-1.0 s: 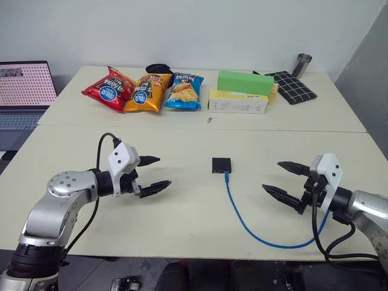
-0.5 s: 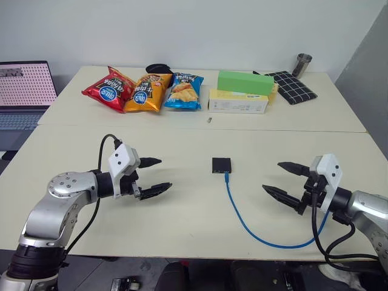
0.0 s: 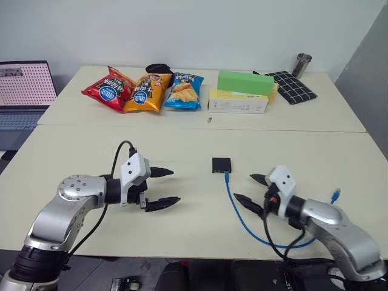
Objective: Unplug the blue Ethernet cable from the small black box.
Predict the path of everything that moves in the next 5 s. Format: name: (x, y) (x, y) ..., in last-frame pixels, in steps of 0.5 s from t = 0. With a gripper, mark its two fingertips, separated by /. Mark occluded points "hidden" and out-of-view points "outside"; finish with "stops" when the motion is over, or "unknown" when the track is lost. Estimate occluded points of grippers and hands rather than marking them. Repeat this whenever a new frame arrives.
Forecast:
small black box: (221, 165) (221, 165) (220, 165) (206, 170) (196, 173) (195, 173) (196, 179) (201, 177) (201, 178) (199, 182) (191, 189)
blue Ethernet cable: (273, 245) (273, 245) (284, 241) (293, 213) (287, 199) (287, 198) (292, 202) (295, 202) (296, 204) (296, 206) (309, 209)
left gripper: (174, 173)/(181, 199) (182, 173)/(185, 202) (181, 170)/(186, 196) (187, 164)/(193, 181) (195, 165)/(198, 176) (196, 170)/(196, 175) (198, 177)/(198, 181) (202, 173)/(201, 181) (202, 174)/(201, 182) (201, 178)/(199, 187) (194, 185)/(192, 193)
right gripper: (250, 175)/(233, 194) (237, 173)/(222, 182) (236, 171)/(231, 174) (224, 162)/(224, 167) (214, 161)/(214, 167) (213, 161)/(213, 167) (218, 158)/(218, 181) (212, 167)/(210, 184) (212, 170)/(212, 179) (212, 178)/(211, 183) (229, 170)/(229, 175)

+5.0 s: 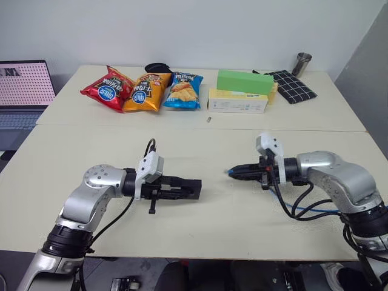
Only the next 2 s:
small black box: (191, 189) (186, 168) (180, 145) (171, 142) (165, 140)
blue Ethernet cable: (309, 209) (315, 199) stops
left gripper: (194, 185)/(192, 193) (189, 164)/(189, 172) (179, 143)/(184, 151) (163, 147)/(174, 155) (151, 152)/(166, 161)
right gripper: (229, 170)/(229, 175) (254, 130)/(248, 139) (250, 125)/(237, 142) (235, 133)/(223, 151) (230, 140)/(218, 159)

